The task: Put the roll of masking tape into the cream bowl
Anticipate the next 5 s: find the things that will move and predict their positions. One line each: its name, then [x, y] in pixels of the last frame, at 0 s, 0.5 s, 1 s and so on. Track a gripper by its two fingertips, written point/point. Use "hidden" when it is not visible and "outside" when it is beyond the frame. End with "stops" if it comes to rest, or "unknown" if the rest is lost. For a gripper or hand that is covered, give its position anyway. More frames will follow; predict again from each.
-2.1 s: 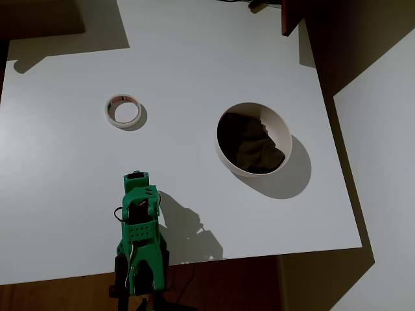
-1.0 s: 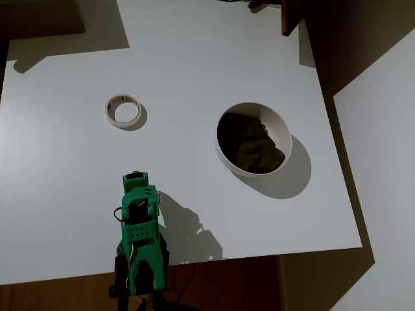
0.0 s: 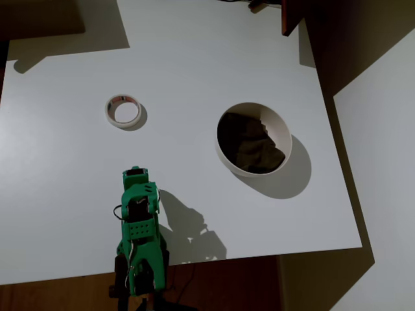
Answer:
roll of masking tape: [123, 111] [123, 111] [123, 111] [123, 111] [123, 111] [123, 111] [123, 111] [123, 111] [129, 114] [137, 117] [131, 108]
gripper: [137, 170]/[137, 170] [137, 146]/[137, 145] [137, 136]/[137, 124] [139, 128]/[139, 114] [127, 134]/[125, 121] [133, 129]/[132, 115] [132, 128]/[131, 115] [134, 130]/[134, 116] [135, 133]/[135, 122] [137, 135]/[137, 132] [136, 126]/[135, 123]

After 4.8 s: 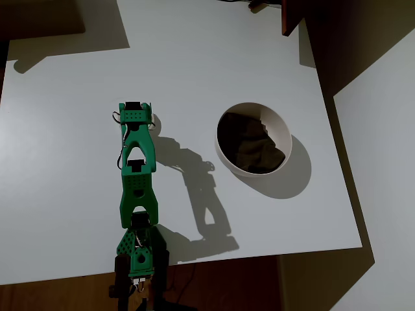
roll of masking tape: [136, 118] [123, 93] [182, 93] [243, 100] [266, 125] [270, 139] [263, 141] [257, 143] stops
gripper: [137, 135]/[137, 132] [127, 114]/[127, 111] [161, 101]/[162, 98] [233, 115]/[234, 113] [257, 136]/[259, 134] [260, 152]/[263, 150] [251, 148]/[254, 146] [253, 144]/[257, 140] [249, 127]/[249, 126] [175, 108]/[175, 108] [136, 140]/[136, 140]

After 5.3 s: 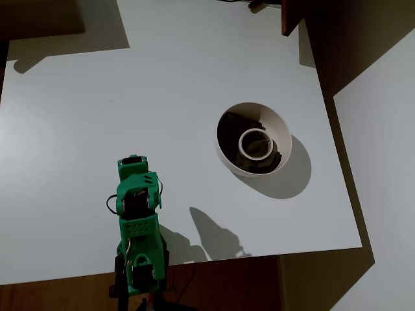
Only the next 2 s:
gripper: [135, 157]/[135, 157] [137, 172]/[137, 172] [139, 183]/[139, 182] [140, 182]/[139, 179] [140, 183]/[140, 182]

